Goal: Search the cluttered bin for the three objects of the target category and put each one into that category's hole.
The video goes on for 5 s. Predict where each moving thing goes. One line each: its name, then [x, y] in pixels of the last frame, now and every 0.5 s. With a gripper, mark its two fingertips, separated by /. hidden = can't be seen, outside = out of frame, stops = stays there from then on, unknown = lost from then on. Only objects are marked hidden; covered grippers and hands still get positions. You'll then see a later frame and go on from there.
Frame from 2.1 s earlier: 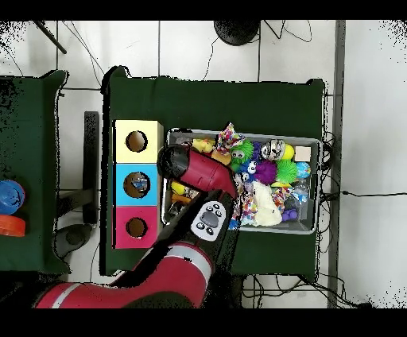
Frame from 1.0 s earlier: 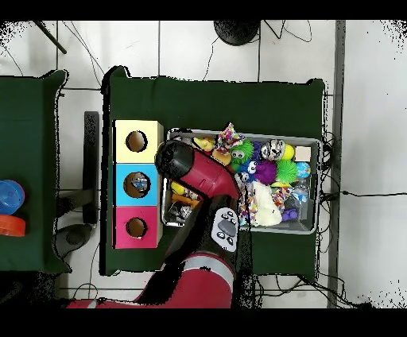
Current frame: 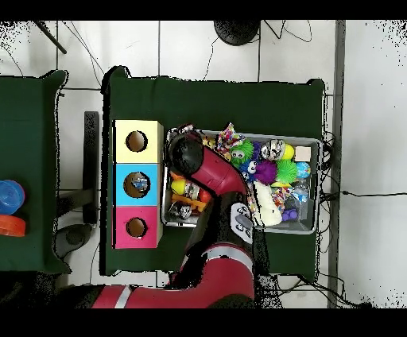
gripper: [193, 129]/[198, 140] [190, 129]/[196, 139] [187, 129]/[193, 140] [193, 132]/[199, 142] [198, 134]/[204, 144] [196, 133]/[202, 144] [193, 139]/[199, 149] [192, 144]/[198, 154] [190, 141]/[195, 151] [189, 141]/[194, 152] [186, 144]/[191, 154]

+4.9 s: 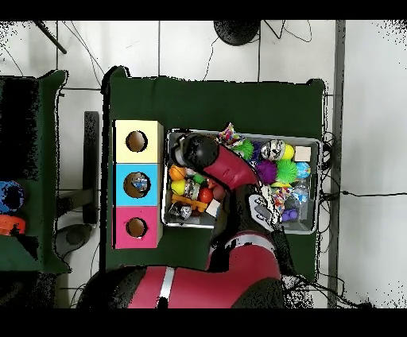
gripper: [187, 144]/[192, 154] [179, 141]/[183, 152] [178, 142]/[182, 153] [182, 148]/[182, 148] [179, 145]/[179, 145] [184, 147]/[184, 147] [187, 155]/[187, 155] [190, 149]/[190, 149] [192, 140]/[192, 140] [176, 141]/[176, 141] [155, 140]/[155, 140]

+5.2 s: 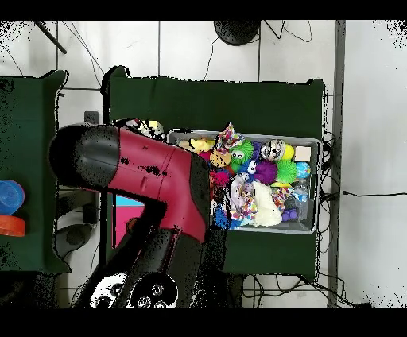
gripper: [151, 140]/[151, 140] [149, 142]/[149, 142] [143, 148]/[143, 148] [139, 154]/[139, 154] [145, 159]/[145, 159] [147, 161]/[147, 161] [144, 162]/[144, 162] [141, 162]/[141, 162] [142, 164]/[142, 164] [138, 167]/[138, 167] [134, 168]/[134, 168]

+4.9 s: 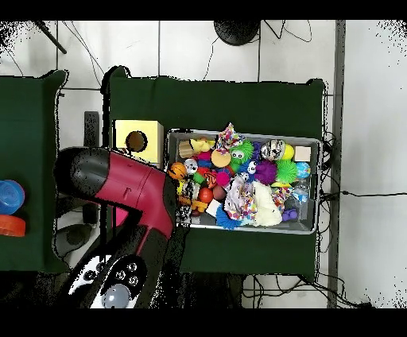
crumpled clear plastic wrapper: hidden hidden [142, 168] [142, 169] [138, 171] [136, 173] [135, 174] [134, 176] [134, 178] [137, 180] [139, 183]
orange plastic cup: [9, 226] [9, 226] [9, 226] [9, 226] [9, 226] [11, 226] [15, 225] [21, 225] [29, 224] stops
gripper: [134, 168]/[134, 168] [136, 168]/[136, 168] [139, 169]/[139, 169] [140, 171]/[140, 171] [135, 172]/[135, 172] [132, 176]/[132, 176] [132, 177]/[132, 177] [129, 179]/[129, 179] [129, 180]/[129, 180] [134, 188]/[134, 188] [135, 187]/[135, 187]

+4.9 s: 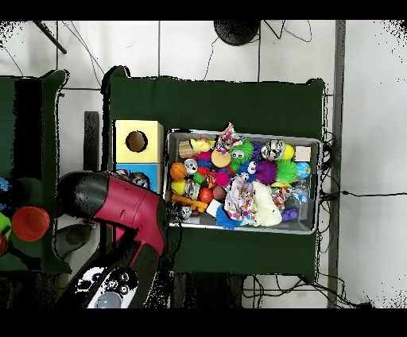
crumpled clear plastic wrapper: [139, 182] [138, 184] [138, 184] [138, 184] [137, 184] [135, 183] [135, 176] [137, 174] [136, 181] [137, 183] hidden
gripper: [135, 187]/[135, 187] [133, 187]/[133, 187] [133, 187]/[133, 187] [131, 177]/[135, 189] [128, 178]/[133, 191] [121, 180]/[126, 193] [122, 162]/[126, 176] [130, 161]/[134, 174] [126, 178]/[131, 191] [128, 180]/[132, 193] [133, 178]/[137, 191]

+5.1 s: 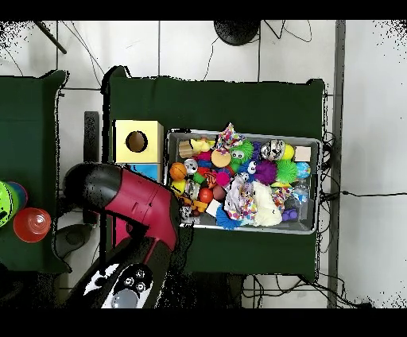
gripper: [134, 178]/[138, 191] [124, 176]/[128, 189] [120, 175]/[124, 188] [129, 174]/[132, 187] [129, 174]/[133, 186] [131, 173]/[134, 185] [131, 171]/[134, 184] [132, 170]/[136, 182] [132, 169]/[138, 181] stops

